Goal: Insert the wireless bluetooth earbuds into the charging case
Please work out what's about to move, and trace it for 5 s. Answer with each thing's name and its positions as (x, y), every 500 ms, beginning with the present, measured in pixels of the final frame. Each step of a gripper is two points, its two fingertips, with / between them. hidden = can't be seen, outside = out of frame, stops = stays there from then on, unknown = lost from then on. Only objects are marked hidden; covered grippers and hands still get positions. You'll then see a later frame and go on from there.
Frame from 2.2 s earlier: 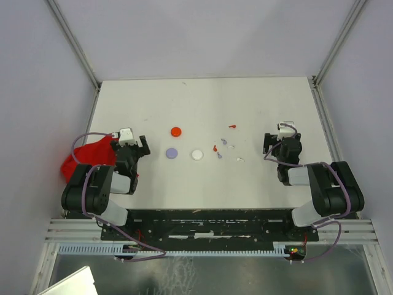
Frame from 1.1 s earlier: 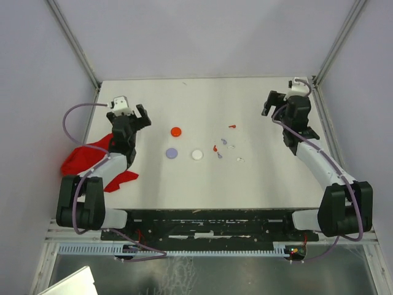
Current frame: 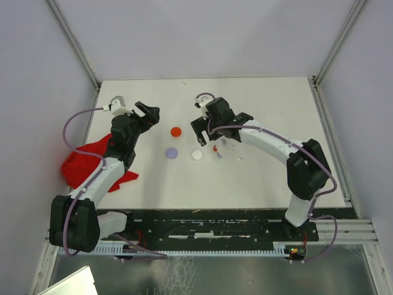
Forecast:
orange charging case: (176, 132) (176, 132) (176, 132) (176, 132) (176, 132) (176, 132) (176, 132) (176, 132) (177, 133) (190, 118) (196, 124)
robot's left gripper: (143, 117)/(158, 108) (141, 124)/(155, 114) (141, 126)/(155, 116) (142, 128)/(156, 118) (144, 130)/(158, 120) (144, 130)/(158, 121) (144, 130)/(158, 121) (144, 130)/(158, 121) (145, 129)/(158, 120) (160, 123)/(170, 116) (181, 124)/(189, 119)
robot's right gripper: (199, 140)/(216, 130) (183, 141)/(196, 129) (172, 135)/(182, 122) (173, 133)/(182, 121) (174, 136)/(182, 124) (175, 137)/(182, 126) (174, 139)/(180, 128) (175, 136)/(180, 129) (178, 137)/(183, 130) (189, 122)/(196, 115) (195, 130)/(202, 123)

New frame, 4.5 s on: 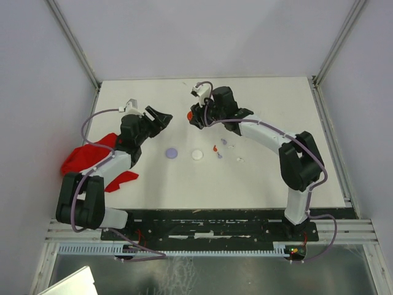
orange charging case: (192, 116) (196, 125) stops
robot's left gripper: (162, 124)/(171, 116) (182, 124)/(189, 120) (187, 127)/(193, 123) (191, 124)/(195, 121) (192, 123)/(195, 121) (193, 123)/(195, 122) stops
robot's right gripper: (190, 122)/(197, 115) (195, 130)/(202, 123) (195, 131)/(202, 124) (195, 131)/(201, 124) (195, 131)/(201, 124) (195, 131)/(201, 124) (195, 132)/(201, 125) (195, 132)/(202, 125) (196, 133)/(202, 126) (195, 133)/(202, 126) (194, 131)/(207, 119)

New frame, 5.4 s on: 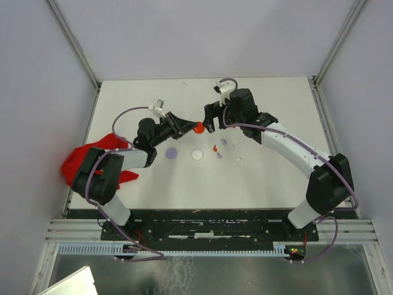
orange charging case: (198, 127) (196, 124) (193, 122) (191, 123) stops
robot's left gripper: (196, 125)/(197, 124) (196, 123)/(197, 122) (190, 118)/(191, 117) (188, 121)/(188, 119) stops
robot's right gripper: (203, 124)/(220, 115) (203, 131)/(219, 124) (207, 130)/(225, 124) (226, 129)/(239, 127) (225, 129)/(237, 129) (223, 131)/(234, 131) (222, 124)/(234, 125) (224, 123)/(235, 123) (228, 123)/(236, 122) (229, 122)/(234, 121) (230, 122)/(232, 122)

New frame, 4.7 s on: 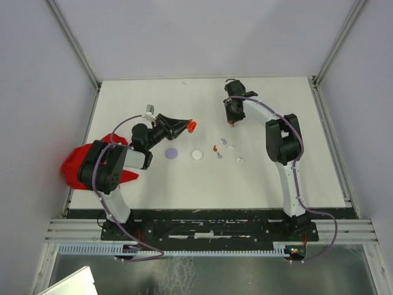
orange charging case: (192, 126) (192, 125) (192, 125) (193, 125) (199, 123) (201, 124) (201, 124) (201, 124) stops
orange earbud: (233, 124) (232, 124) (232, 127) hidden hidden (202, 119) (202, 119) (201, 119) (201, 119) hidden hidden
robot's left gripper: (189, 123)/(189, 121) (189, 123)/(189, 121) (189, 123)/(189, 121) (190, 123)/(190, 121) (196, 120)/(195, 118) (200, 121)/(199, 118) (200, 121)/(199, 118) (200, 120)/(200, 117) stops
robot's right gripper: (229, 122)/(234, 122) (230, 122)/(233, 122) (230, 124)/(232, 124) (221, 108)/(224, 108) (211, 109)/(213, 108) (200, 117)/(202, 115) (201, 119)/(202, 117) (200, 120)/(202, 118) (200, 121)/(202, 119) (200, 125)/(203, 119) (206, 117)/(218, 108)

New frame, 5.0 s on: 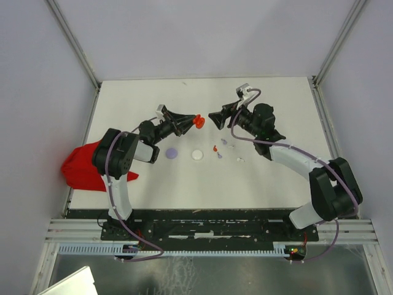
orange charging case: (199, 122) (189, 121) (188, 122) (187, 122) (185, 124) (184, 124) stops
robot's left gripper: (196, 119)/(195, 116) (187, 119)/(186, 116) (185, 119)/(184, 116) (185, 120)/(184, 117) (183, 121)/(182, 119) (181, 122)/(180, 119) stops
robot's right gripper: (209, 115)/(222, 107) (220, 136)/(234, 131) (221, 150)/(234, 143) (221, 148)/(234, 141) (216, 149)/(229, 142) (212, 147)/(225, 140) (212, 148)/(225, 140) (212, 153)/(224, 145) (210, 153)/(223, 145) (209, 151)/(221, 143) (208, 147)/(220, 139)

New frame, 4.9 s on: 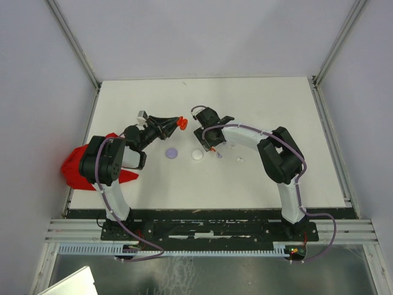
orange charging case: (182, 123) (182, 123) (182, 123) (182, 123) (182, 123) (182, 123) (182, 123) (182, 123) (182, 124) (184, 125) (190, 125)
orange earbud: (213, 149) (213, 150) (214, 150) (214, 149) (214, 149) (214, 149) (215, 149) (215, 149) (216, 149) hidden (197, 113)
robot's left gripper: (179, 121)/(178, 118) (179, 121)/(178, 118) (179, 121)/(178, 118) (179, 121)/(178, 118) (179, 121)/(178, 118) (179, 121)/(177, 118) (179, 121)/(177, 118) (179, 121)/(177, 118) (179, 122)/(177, 119) (182, 124)/(181, 121) (189, 123)/(188, 120)
robot's right gripper: (208, 147)/(221, 139) (206, 151)/(216, 144) (208, 151)/(215, 147) (209, 149)/(214, 146) (210, 148)/(213, 146) (209, 149)/(214, 146) (210, 149)/(214, 146) (212, 148)/(214, 147) (212, 143)/(214, 142) (205, 114)/(207, 112) (198, 115)/(200, 113)

